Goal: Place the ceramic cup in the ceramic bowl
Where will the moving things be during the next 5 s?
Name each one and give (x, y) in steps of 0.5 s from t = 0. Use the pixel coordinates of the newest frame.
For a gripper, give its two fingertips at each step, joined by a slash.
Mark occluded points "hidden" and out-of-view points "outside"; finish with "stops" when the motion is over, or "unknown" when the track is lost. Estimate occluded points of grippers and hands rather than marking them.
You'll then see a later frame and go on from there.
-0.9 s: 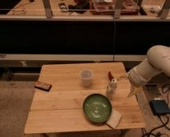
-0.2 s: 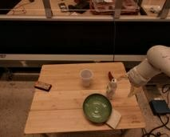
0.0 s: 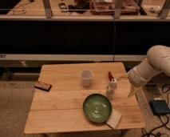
robot's right gripper: (128, 96)/(117, 80) (128, 96)/(117, 80) (128, 96)/(117, 80) (129, 96)/(118, 80) (118, 71)/(107, 57) (113, 67)/(102, 53) (112, 67)/(102, 53) (111, 66)/(100, 53) (108, 69)/(96, 59) (103, 72)/(92, 65) (100, 77)/(88, 71)

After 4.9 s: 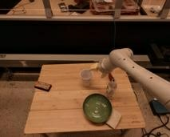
translucent white cup: (86, 78) (86, 78) (86, 78) (85, 78) (84, 76) (85, 68) (95, 80) (96, 88) (99, 94) (100, 97) (101, 100)
robot's right gripper: (101, 76)/(89, 70) (97, 78)/(86, 72) (96, 80)/(84, 74) (91, 81)/(86, 79) (89, 79)/(89, 79) (91, 71)/(90, 70) (102, 83)/(101, 83) (104, 91)/(103, 91) (105, 97)/(104, 97) (107, 100)/(102, 98) (114, 105)/(98, 98)

